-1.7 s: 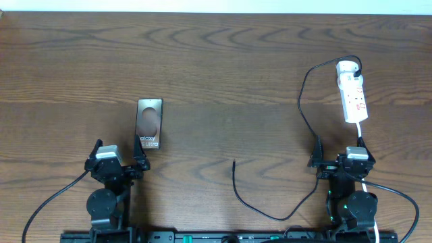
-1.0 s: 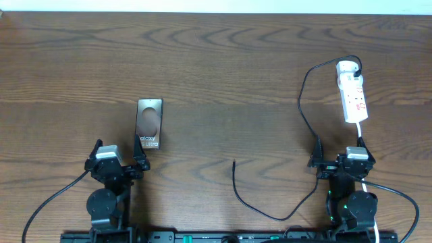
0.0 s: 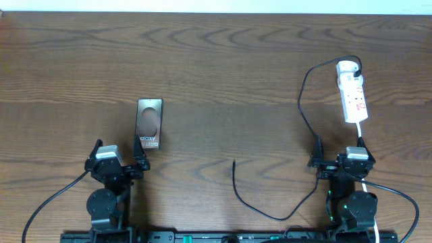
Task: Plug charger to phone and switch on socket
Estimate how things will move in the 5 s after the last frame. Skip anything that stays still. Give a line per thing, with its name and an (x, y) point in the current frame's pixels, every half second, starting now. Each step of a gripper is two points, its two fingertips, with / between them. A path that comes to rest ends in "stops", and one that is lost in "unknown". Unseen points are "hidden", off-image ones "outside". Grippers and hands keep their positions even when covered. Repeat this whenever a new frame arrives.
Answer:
robot's left gripper: (105, 141)/(138, 137) (105, 141)/(138, 137) (105, 141)/(138, 137) (105, 141)/(138, 137) (105, 141)/(138, 137) (108, 143)/(141, 140) (96, 106)/(133, 101) (127, 97)/(139, 95) (126, 107)/(157, 102) (130, 107)/(162, 105) (132, 117)/(163, 115)

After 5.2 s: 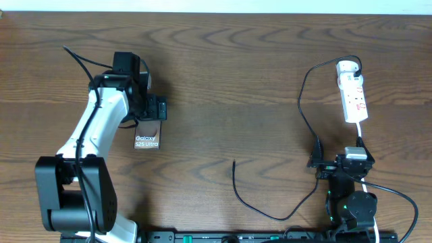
robot's left gripper: (133, 116)/(164, 114) (133, 117)/(164, 115) (135, 118)/(164, 116) (129, 118)/(159, 115) (131, 119)/(160, 116) (135, 122)/(165, 120) (134, 121)/(163, 119) (134, 122)/(163, 120) (134, 125)/(163, 123) stops

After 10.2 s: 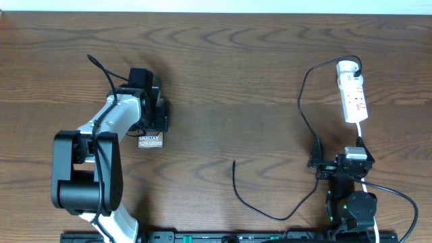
Galaxy smartphone: (152, 123) (152, 122) (153, 120) (156, 114) (158, 105) (173, 111) (190, 114) (198, 116) (170, 129) (153, 137) (149, 138)
robot's left gripper: (142, 126)/(164, 127) (142, 125)/(164, 126) (142, 125)/(164, 125) (149, 116)/(171, 114) (154, 111)/(171, 95) (177, 122)/(182, 98) (196, 127)/(199, 100) (199, 128)/(201, 100) (174, 144)/(177, 119) (150, 150)/(154, 126) (149, 152)/(153, 127)

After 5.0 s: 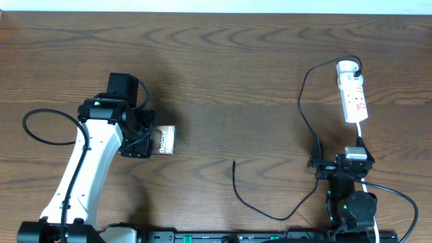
Galaxy smartphone: (149, 138) (149, 138) (149, 138) (149, 138) (149, 138) (150, 138) (155, 139) (164, 139) (170, 139) (176, 139) (181, 139)
robot's left gripper: (149, 152)/(153, 127) (149, 152)/(153, 127) (148, 152)/(152, 127) (148, 151)/(152, 126) (148, 151)/(152, 126) (148, 151)/(152, 126) (153, 153)/(159, 128) (161, 152)/(169, 127) (171, 151)/(179, 127) (178, 152)/(186, 127) (179, 150)/(186, 126)
robot's right gripper: (317, 136)/(356, 138) (311, 134)/(349, 130) (289, 143)/(310, 125) (267, 105)/(272, 92) (225, 112)/(230, 119) (201, 127)/(207, 133) (192, 132)/(200, 138) (186, 136)/(195, 141) (183, 138)/(192, 142) stops

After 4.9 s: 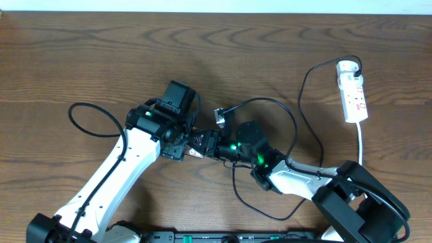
Galaxy smartphone: (181, 139) (181, 139) (182, 140) (183, 141) (184, 141) (184, 141) (184, 141) (184, 141) (195, 129) (210, 114) (217, 96)
robot's left gripper: (179, 150)/(186, 126) (179, 150)/(186, 126) (179, 151)/(187, 127) (182, 152)/(189, 128) (182, 153)/(189, 128) (182, 153)/(189, 128) (182, 153)/(188, 128) (181, 153)/(189, 128) (180, 157)/(189, 127) (166, 148)/(176, 117) (171, 103)/(183, 74)
robot's right gripper: (183, 138)/(190, 142) (185, 139)/(189, 141) (185, 138)/(190, 141) (185, 138)/(190, 140) (186, 138)/(189, 140) (187, 138)/(188, 139) (187, 139)/(187, 139) (187, 139)/(187, 139) (191, 136)/(191, 136) (216, 113)/(216, 113) (222, 96)/(222, 96)

